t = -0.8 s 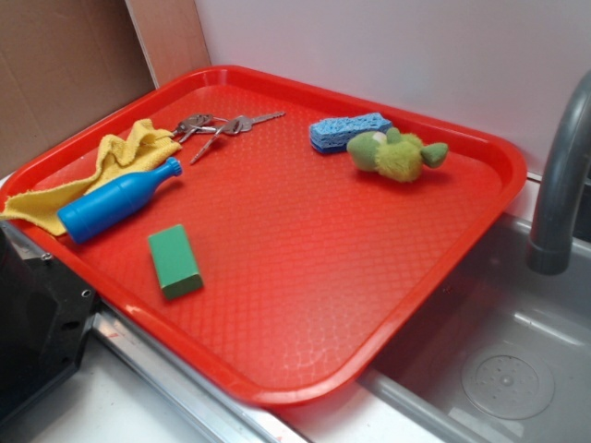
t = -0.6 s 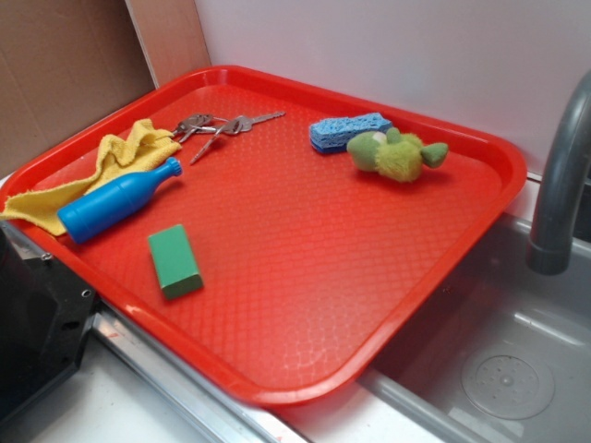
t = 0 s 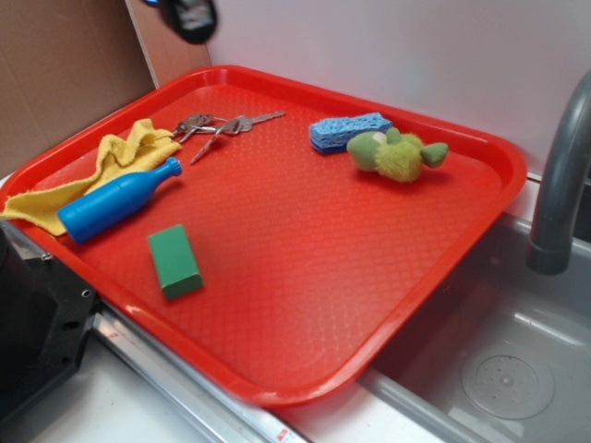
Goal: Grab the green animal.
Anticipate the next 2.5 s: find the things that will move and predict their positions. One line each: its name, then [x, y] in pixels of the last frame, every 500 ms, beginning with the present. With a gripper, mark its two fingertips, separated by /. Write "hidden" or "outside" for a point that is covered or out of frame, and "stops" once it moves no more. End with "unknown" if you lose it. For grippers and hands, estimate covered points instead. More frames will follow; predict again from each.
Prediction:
green plush animal: [396, 155] [397, 155] [399, 155] [405, 156] [383, 154] [251, 43]
blue sponge: [349, 132] [349, 132] [349, 132] [344, 132] [331, 134] [331, 134]
robot's right gripper: [204, 23]/[232, 54] [343, 66]/[354, 104] [383, 130]/[384, 175] [396, 163]/[393, 209] [337, 131]/[345, 161] [151, 43]/[176, 59]

